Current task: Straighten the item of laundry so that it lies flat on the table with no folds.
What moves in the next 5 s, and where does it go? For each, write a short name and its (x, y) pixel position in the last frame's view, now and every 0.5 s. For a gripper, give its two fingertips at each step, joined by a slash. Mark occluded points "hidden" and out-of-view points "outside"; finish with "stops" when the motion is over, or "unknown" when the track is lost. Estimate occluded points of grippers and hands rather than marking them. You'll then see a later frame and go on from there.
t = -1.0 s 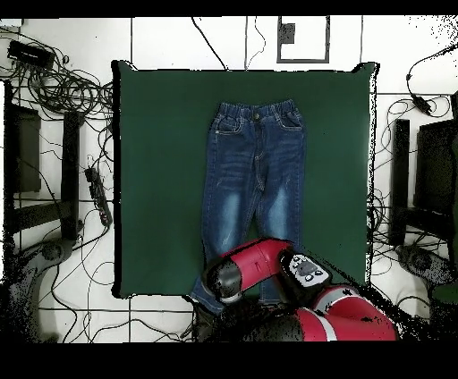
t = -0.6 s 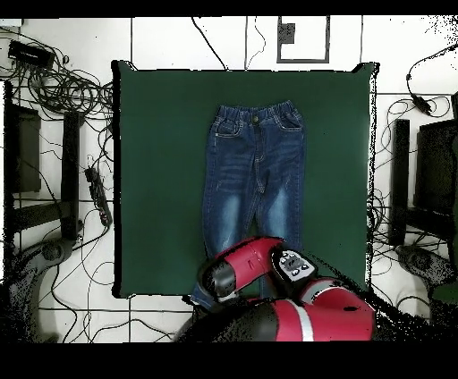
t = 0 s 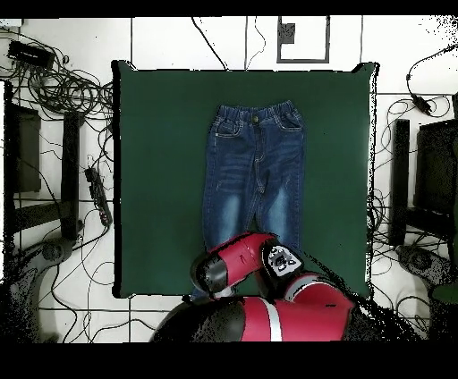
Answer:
gripper: (228, 279)/(228, 279) (227, 279)/(229, 278) (227, 279)/(229, 278) (227, 279)/(230, 278) (223, 282)/(236, 279) (222, 283)/(235, 280) (213, 278)/(226, 275) stops

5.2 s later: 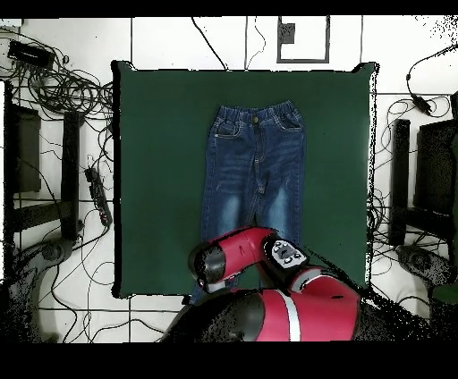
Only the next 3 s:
gripper: (214, 280)/(227, 277) (217, 281)/(230, 279) (224, 284)/(236, 281) (231, 284)/(245, 283) (230, 268)/(245, 267) (232, 256)/(247, 256) (240, 233)/(255, 231)

